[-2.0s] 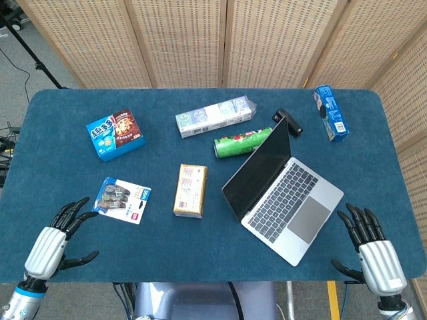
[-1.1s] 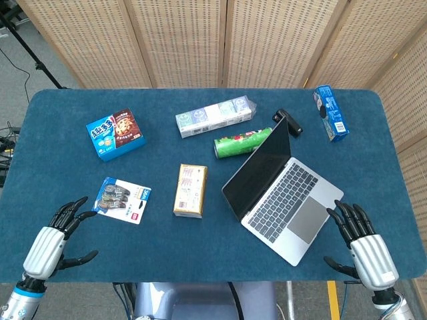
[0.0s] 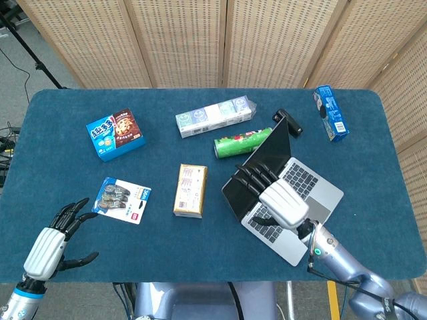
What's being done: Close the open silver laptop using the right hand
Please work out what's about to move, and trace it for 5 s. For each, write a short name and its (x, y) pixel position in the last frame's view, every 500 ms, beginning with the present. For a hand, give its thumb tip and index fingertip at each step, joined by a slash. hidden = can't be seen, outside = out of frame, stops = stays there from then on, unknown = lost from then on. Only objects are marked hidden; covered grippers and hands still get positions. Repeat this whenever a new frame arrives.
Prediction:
silver laptop: (282, 195) (282, 195) (282, 195) (282, 195) (282, 195) (283, 196) (284, 197) (288, 200) (290, 202) (291, 203) (293, 205)
left robot hand: (97, 253)/(97, 214) (101, 255)/(101, 216) (102, 257)/(104, 218) (104, 259)/(106, 220) (105, 260)/(108, 222) (107, 262)/(110, 224) (108, 264)/(112, 225) (109, 266)/(114, 227) (110, 267)/(115, 228) stops
right robot hand: (254, 219)/(232, 176) (246, 203)/(223, 157) (240, 203)/(215, 166) (237, 204)/(209, 170) (239, 203)/(216, 177) (245, 199)/(228, 178) (251, 195)/(237, 173) (261, 189)/(251, 166) (272, 185)/(262, 160) (278, 183)/(268, 159) (285, 184)/(274, 160)

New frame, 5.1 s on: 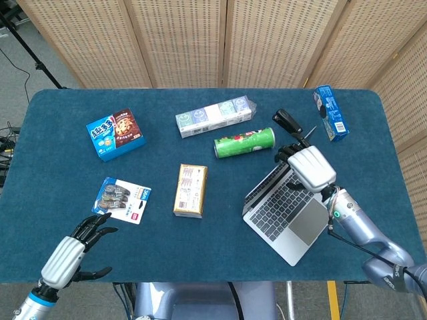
right robot hand: (287, 185)/(276, 161) (297, 190)/(286, 166) (308, 193)/(299, 169) (323, 192)/(315, 168) (338, 196)/(331, 171) (348, 207)/(342, 181) (347, 213)/(341, 189) (347, 220)/(341, 196) (348, 227)/(343, 202) (347, 233)/(343, 208) (344, 237)/(340, 213)

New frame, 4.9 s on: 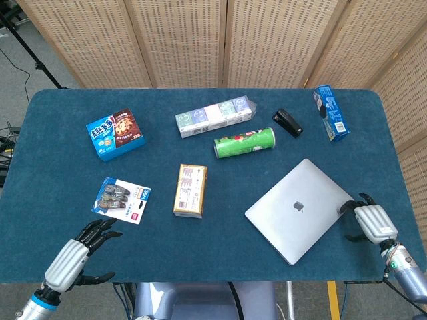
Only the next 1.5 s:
right robot hand: (345, 236)/(340, 212) (344, 237)/(339, 212) (342, 228)/(337, 201) (337, 219)/(333, 189)

